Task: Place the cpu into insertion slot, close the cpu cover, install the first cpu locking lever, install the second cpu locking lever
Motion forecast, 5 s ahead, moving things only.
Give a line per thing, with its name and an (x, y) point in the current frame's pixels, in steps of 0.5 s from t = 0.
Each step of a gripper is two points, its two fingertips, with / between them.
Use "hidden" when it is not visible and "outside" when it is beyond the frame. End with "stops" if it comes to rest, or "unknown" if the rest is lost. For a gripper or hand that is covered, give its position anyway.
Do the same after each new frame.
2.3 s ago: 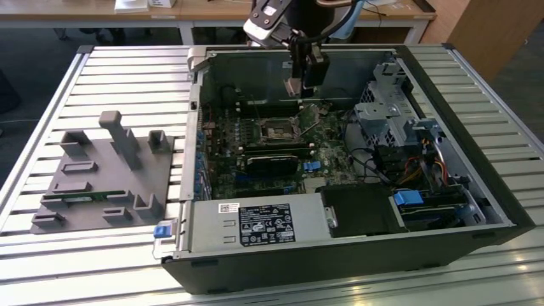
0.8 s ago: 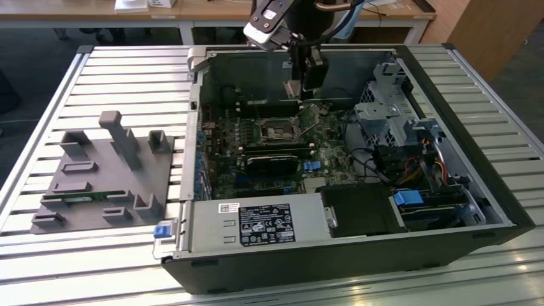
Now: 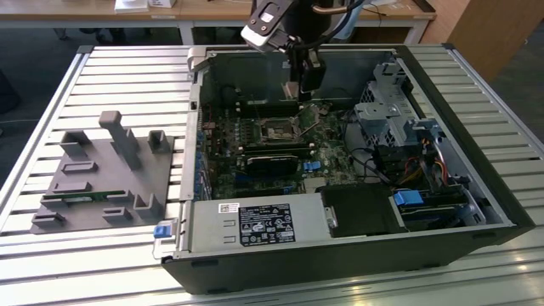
silver cpu chip: (296, 89) (295, 90) (293, 92) (292, 94) (291, 95) (290, 96) (288, 97) (288, 99) stops
gripper: (302, 106)/(296, 89) (302, 107)/(295, 90) (301, 108)/(294, 91) (300, 109)/(293, 92) (298, 110)/(292, 94) (297, 112)/(291, 95) (296, 113)/(290, 96) (295, 115)/(289, 98) stops

